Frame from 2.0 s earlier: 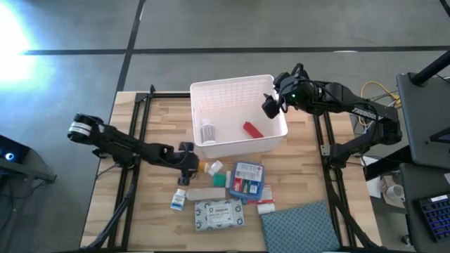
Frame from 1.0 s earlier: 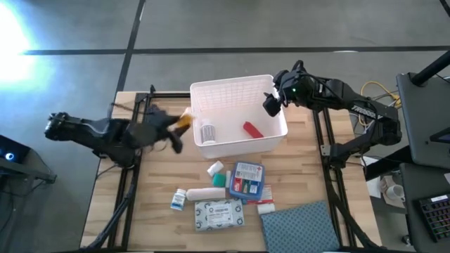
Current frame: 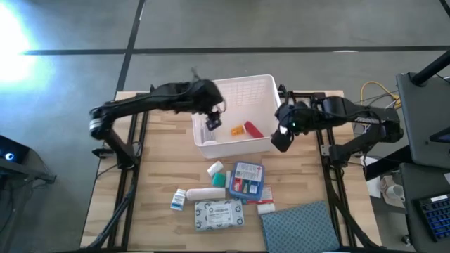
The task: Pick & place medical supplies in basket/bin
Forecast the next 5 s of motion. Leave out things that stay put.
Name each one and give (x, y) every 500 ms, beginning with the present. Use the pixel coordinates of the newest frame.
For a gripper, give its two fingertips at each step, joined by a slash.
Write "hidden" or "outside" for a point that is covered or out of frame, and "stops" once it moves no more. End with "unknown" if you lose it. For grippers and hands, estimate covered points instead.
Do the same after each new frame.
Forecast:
thick white gauze roll: (266, 208) (266, 208) (266, 208) (266, 208) (266, 208) (266, 208) hidden (265, 206) (261, 190) (251, 163) (229, 142)
robot's left gripper: (213, 101)/(219, 112) (173, 126)/(180, 132) (170, 154)/(174, 160) (171, 157)/(176, 163) (172, 158)/(177, 163) (172, 158)/(177, 163) (172, 158)/(177, 163) (172, 158)/(177, 163) (172, 158)/(177, 163) (172, 158)/(177, 164) (168, 166)/(173, 172)
robot's right gripper: (272, 136)/(281, 123) (267, 168)/(276, 160) (267, 194)/(278, 189) (266, 209)/(270, 197) (264, 214)/(263, 198) (268, 215)/(268, 200) (266, 216)/(265, 206) (268, 212)/(268, 201) (263, 207)/(264, 200) (256, 142)/(263, 136) (234, 127)/(241, 119)

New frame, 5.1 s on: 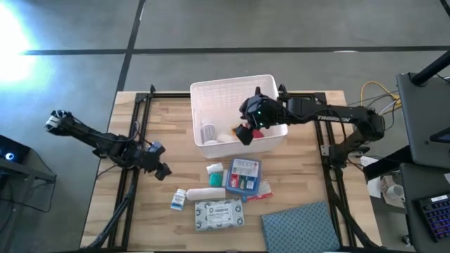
white bottle with blue label: (179, 200) (179, 200) (179, 200) hidden hidden hidden (186, 108) (204, 113) (226, 114) (232, 112) (232, 112)
robot's left gripper: (166, 168)/(171, 173) (160, 181)/(168, 187) (170, 198)/(180, 202) (169, 197)/(183, 201) (171, 199)/(184, 203) (170, 197)/(178, 200) (182, 140)/(189, 144) (202, 97)/(213, 103) (194, 124)/(204, 136) (181, 154)/(189, 170) (174, 164)/(179, 180)
robot's right gripper: (234, 129)/(241, 119) (243, 121)/(253, 108) (245, 119)/(252, 105) (246, 118)/(251, 103) (247, 114)/(253, 100) (247, 112)/(253, 97) (248, 98)/(257, 83) (257, 97)/(266, 82) (278, 118)/(289, 106) (289, 156)/(302, 149) (263, 184)/(275, 182)

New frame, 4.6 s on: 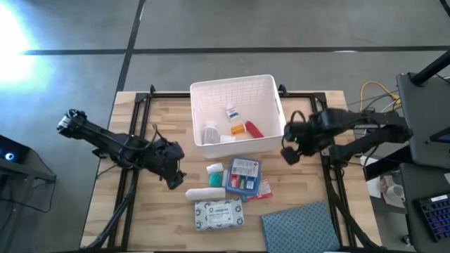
blue first aid kit: (243, 176) (243, 176) (243, 176) (243, 176) (243, 176) (242, 176) (244, 176) (246, 167) (249, 154) (253, 140) (248, 108)
robot's left gripper: (179, 158)/(186, 174) (174, 164)/(178, 180) (190, 162)/(193, 178) (210, 167)/(217, 181) (226, 172)/(233, 184) (226, 173)/(233, 184) (231, 176)/(238, 188) (230, 174)/(237, 186) (234, 171)/(242, 185) (225, 154)/(236, 171) (193, 146)/(206, 161)
robot's right gripper: (290, 163)/(304, 156) (262, 177)/(274, 177) (262, 175)/(274, 177) (260, 173)/(269, 174) (258, 171)/(268, 171) (251, 174)/(260, 174) (241, 176)/(249, 174) (246, 174)/(252, 171) (250, 173)/(253, 171) (259, 154)/(261, 151) (251, 106)/(256, 104)

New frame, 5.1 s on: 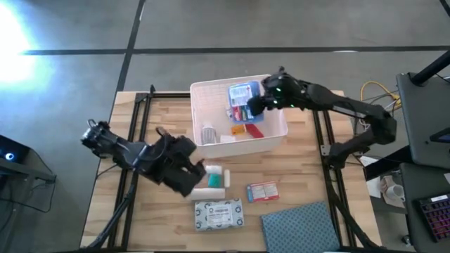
blue first aid kit: (245, 103) (237, 130) (235, 130) (232, 130) (230, 131) (230, 131) (230, 131) (233, 130) (237, 129) stops
beige bandage roll: (205, 194) (205, 194) (204, 193) (203, 191) (202, 190) (206, 177) (221, 111) (220, 104) (218, 109) stops
robot's left gripper: (189, 144)/(203, 158) (193, 163)/(203, 174) (200, 175)/(202, 191) (201, 183)/(203, 199) (191, 180)/(195, 194) (193, 185)/(194, 190) (209, 110)/(213, 115) (213, 110)/(221, 123) (199, 157)/(206, 170) (209, 166)/(216, 177) (212, 162)/(218, 173)
robot's right gripper: (248, 104)/(253, 102) (242, 110)/(251, 100) (264, 137)/(271, 120) (266, 155)/(274, 138) (264, 160)/(272, 144) (262, 154)/(270, 139) (268, 135)/(279, 121) (269, 144)/(279, 130) (269, 148)/(278, 133) stops

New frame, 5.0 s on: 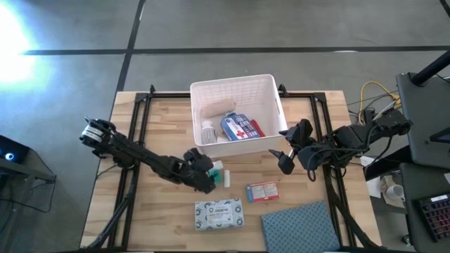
small white bottle: (214, 166) (214, 166) (215, 164) (216, 164) (222, 166) (231, 169) hidden hidden (219, 134) stops
robot's left gripper: (212, 162)/(218, 173) (208, 162)/(214, 172) (209, 159)/(215, 169) (211, 163)/(216, 172) (212, 167)/(215, 172) (225, 167)/(228, 174) (218, 106)/(223, 112) (202, 117)/(213, 129) (192, 179)/(206, 183) (210, 179)/(222, 181) (209, 183)/(221, 187)
robot's right gripper: (270, 150)/(279, 134) (270, 149)/(279, 134) (271, 149)/(281, 134) (273, 147)/(284, 134) (274, 146)/(285, 133) (274, 147)/(284, 132) (277, 144)/(286, 128) (277, 145)/(286, 128) (281, 144)/(291, 131) (281, 145)/(292, 133) (280, 146)/(292, 135)

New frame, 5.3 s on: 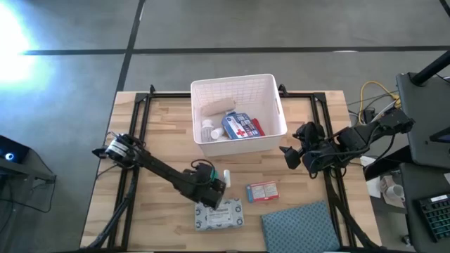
green tape roll: (213, 175) (209, 171) (206, 172) (210, 164) (218, 129) (225, 138) stops
thin white gauze roll: (227, 179) (227, 179) (227, 179) (227, 179) (227, 179) (227, 179) (227, 179) (227, 179) (228, 179) (230, 180) (238, 144)
robot's left gripper: (205, 176)/(217, 180) (204, 175)/(214, 178) (204, 176)/(208, 178) (208, 149)/(212, 152) (213, 113)/(221, 118) (200, 149)/(212, 156) (213, 179)/(225, 181) (222, 177)/(233, 180) (217, 177)/(224, 179) (222, 182)/(224, 183) (235, 150)/(236, 152)
robot's right gripper: (280, 147)/(292, 136) (280, 147)/(292, 136) (281, 147)/(292, 135) (282, 147)/(293, 134) (283, 147)/(294, 135) (283, 147)/(294, 135) (283, 144)/(294, 133) (283, 149)/(294, 138) (283, 149)/(294, 138) (283, 148)/(295, 138) (281, 163)/(288, 148)

